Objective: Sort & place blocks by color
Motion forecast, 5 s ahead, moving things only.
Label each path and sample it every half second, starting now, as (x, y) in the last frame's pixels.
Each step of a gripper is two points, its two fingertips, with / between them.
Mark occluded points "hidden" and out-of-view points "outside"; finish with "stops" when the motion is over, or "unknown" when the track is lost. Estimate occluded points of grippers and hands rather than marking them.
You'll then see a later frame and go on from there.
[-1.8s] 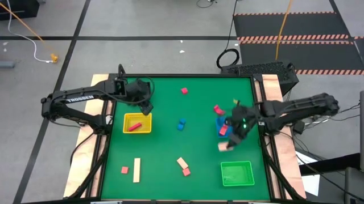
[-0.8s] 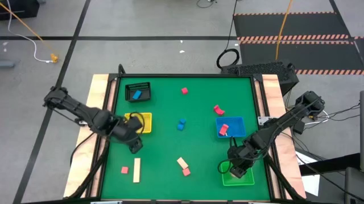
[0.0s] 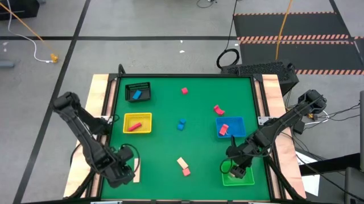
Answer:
salmon square block: hidden hidden hidden hidden hidden hidden hidden (180, 125) (180, 122) (180, 119) (181, 116)
robot's left gripper: (124, 164)/(129, 171) (119, 169)/(126, 174) (119, 169)/(126, 173) (121, 170)/(129, 171) (123, 170)/(128, 171) (127, 160)/(132, 162) (157, 142)/(160, 147) (179, 125)/(181, 130) (179, 121)/(181, 125) (180, 118)/(182, 122) (180, 116)/(182, 120)
robot's right gripper: (236, 177)/(239, 171) (233, 175)/(236, 169) (232, 174)/(235, 168) (230, 172)/(233, 166) (229, 171)/(232, 165) (217, 163)/(220, 159) (195, 137)/(199, 137) (185, 130)/(189, 131) (183, 119)/(186, 120) (182, 115)/(185, 116) (181, 115)/(183, 116)

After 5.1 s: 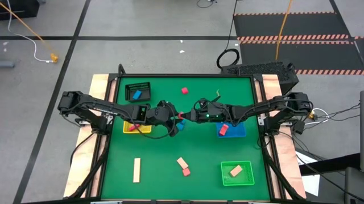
salmon square block: (181, 116) (182, 116) (183, 115) (194, 116) hidden hidden (235, 134) stops
robot's left gripper: (180, 115)/(182, 119) (182, 115)/(184, 119) (182, 112)/(184, 117) (181, 110)/(185, 118) (179, 111)/(182, 117) (177, 110)/(181, 116) (173, 115)/(177, 119) (174, 123)/(180, 127) (176, 125)/(182, 128) stops
robot's right gripper: (181, 115)/(183, 116) (181, 115)/(183, 116) (182, 115)/(183, 115) (191, 116)/(192, 116) (223, 123)/(224, 123) (227, 127)/(231, 124) (223, 126)/(228, 122) (214, 121)/(218, 118) (211, 118)/(215, 114) stops

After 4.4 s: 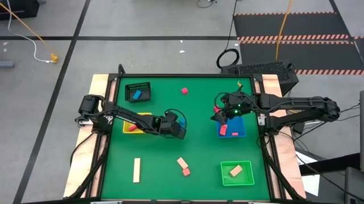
blue cube: (180, 127) hidden hidden hidden (178, 116) (161, 101) hidden hidden hidden (144, 93) (144, 93)
robot's left gripper: (177, 124)/(182, 127) (176, 123)/(183, 127) (179, 125)/(185, 129) (182, 130)/(185, 132) (178, 112)/(181, 115) (150, 91)/(154, 94) (138, 86)/(142, 88) (141, 93)/(147, 94) (142, 87)/(149, 88) (153, 105)/(156, 108) (160, 127)/(162, 132)
robot's right gripper: (211, 118)/(215, 114) (211, 118)/(215, 114) (210, 117)/(213, 114) (209, 117)/(213, 113) (209, 117)/(213, 113) (208, 116)/(212, 113) (208, 116)/(212, 112) (208, 108)/(213, 106) stops

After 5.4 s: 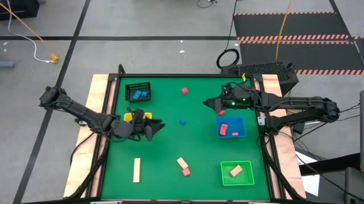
red arch block: (219, 110) (219, 110) (219, 110) (219, 110) (219, 110) (219, 110) hidden hidden (205, 87) (199, 85) (191, 89)
robot's left gripper: (163, 121)/(165, 124) (162, 105)/(165, 111) (161, 97)/(165, 102) (160, 93)/(165, 99) (161, 94)/(166, 100) (161, 94)/(166, 100) (161, 94)/(166, 100) (160, 93)/(166, 99) (159, 89)/(165, 96) (168, 88)/(172, 95) (179, 93)/(182, 103)
robot's right gripper: (203, 102)/(207, 100) (203, 91)/(208, 87) (212, 90)/(218, 87) (212, 101)/(218, 98) (212, 103)/(218, 100) (212, 107)/(218, 103) (213, 110)/(219, 106) (215, 109)/(217, 108) (202, 86)/(203, 86) (198, 80)/(198, 78) (183, 92)/(183, 88)

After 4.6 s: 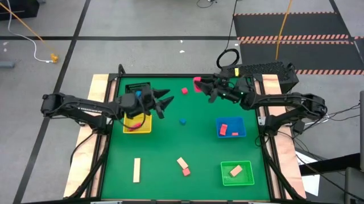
red arch block: (197, 84) (190, 90) (182, 96) (176, 101) (177, 101) (172, 102) (145, 116) (141, 120) (143, 122) stops
robot's left gripper: (170, 90)/(174, 97) (179, 93)/(182, 103) (181, 94)/(183, 104) (185, 98)/(186, 107) (185, 103)/(185, 107) (181, 104)/(181, 107) (145, 121)/(147, 123) (135, 124)/(139, 126) (134, 124)/(140, 129) (136, 126)/(144, 132) (149, 115)/(155, 123)
robot's right gripper: (195, 81)/(196, 78) (181, 94)/(181, 90) (181, 99)/(180, 95) (175, 102)/(175, 98) (177, 102)/(177, 97) (193, 95)/(195, 90) (186, 92)/(191, 89) (182, 92)/(188, 89) (183, 91)/(189, 88) (183, 84)/(189, 82) (182, 87)/(188, 85)

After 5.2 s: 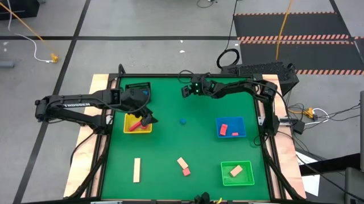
small red block: hidden hidden hidden hidden hidden (175, 78) (173, 80) (172, 83) (171, 83) (170, 81) (165, 89)
robot's left gripper: (153, 113)/(158, 121) (153, 111)/(158, 119) (151, 109)/(154, 119) (149, 106)/(153, 116) (155, 79)/(162, 92) (163, 74)/(169, 90) (170, 71)/(179, 86) (173, 76)/(178, 85) (173, 77)/(177, 84) (171, 74)/(176, 81) (166, 86)/(171, 92)
robot's right gripper: (182, 88)/(189, 86) (182, 87)/(189, 85) (180, 92)/(187, 90) (184, 91)/(187, 90) (174, 82)/(177, 82) (174, 73)/(175, 73) (171, 81)/(171, 81) (171, 83)/(171, 82) (172, 81)/(173, 81) (182, 80)/(181, 83) (188, 89)/(190, 89)

